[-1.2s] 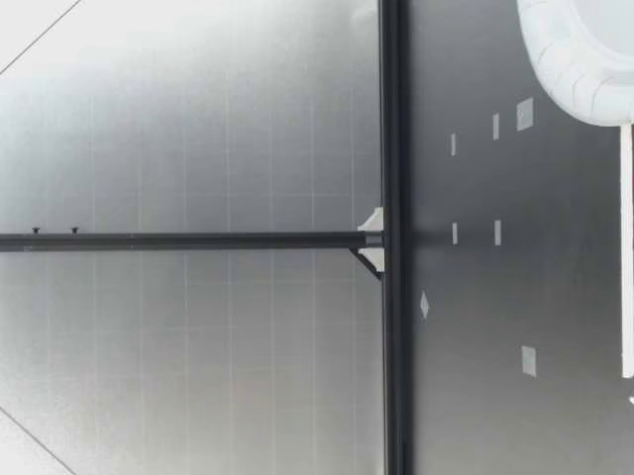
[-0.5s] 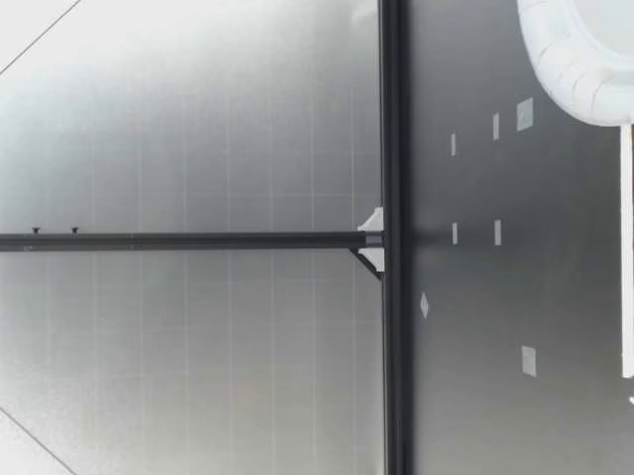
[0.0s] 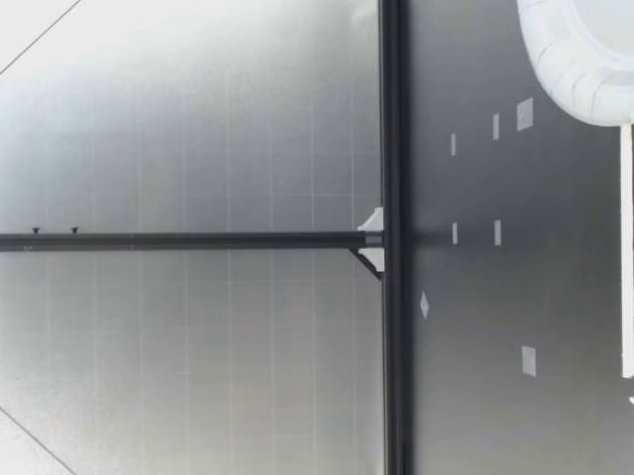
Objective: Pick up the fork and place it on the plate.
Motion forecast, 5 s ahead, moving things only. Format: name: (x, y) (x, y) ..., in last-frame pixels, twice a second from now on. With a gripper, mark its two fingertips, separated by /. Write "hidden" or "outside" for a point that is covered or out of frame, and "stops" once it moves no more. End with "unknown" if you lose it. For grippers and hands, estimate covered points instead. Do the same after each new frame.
silver metal fork: (632, 401) (632, 401) (632, 401) (632, 401) (632, 401) (629, 374) (453, 266) (141, 126) (58, 85) (84, 128) (65, 119)
left gripper: outside outside outside outside outside outside outside (130, 98)/(137, 108) outside (74, 143)/(101, 143) (51, 124)/(78, 121)

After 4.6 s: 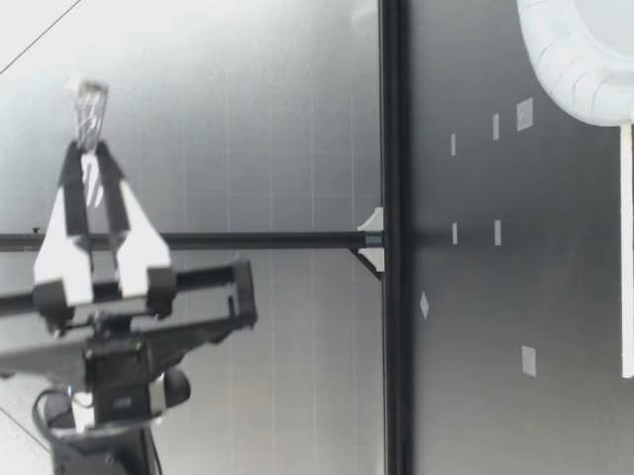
silver metal fork: (90, 137) (58, 115) (73, 117) (88, 119) (104, 124) (77, 99) (176, 50) (255, 24) (347, 32) (390, 39) (416, 30)
left gripper: (74, 143)/(101, 143) (46, 119)/(72, 116) (59, 118)/(86, 115) (54, 119)/(103, 115) (20, 125)/(125, 114) (198, 197)/(272, 214) (257, 269)/(308, 281) (282, 288)/(322, 294) (280, 306)/(322, 309) (275, 318)/(321, 315) (238, 320)/(301, 301)
right gripper: outside (16, 67)/(132, 64) (39, 80)/(114, 78) (55, 90)/(105, 89) (62, 98)/(106, 97) (13, 71)/(40, 78) (55, 52)/(74, 56) (97, 53)/(114, 51) (211, 88)/(224, 80) (264, 102)/(277, 93) (324, 94)/(334, 83)

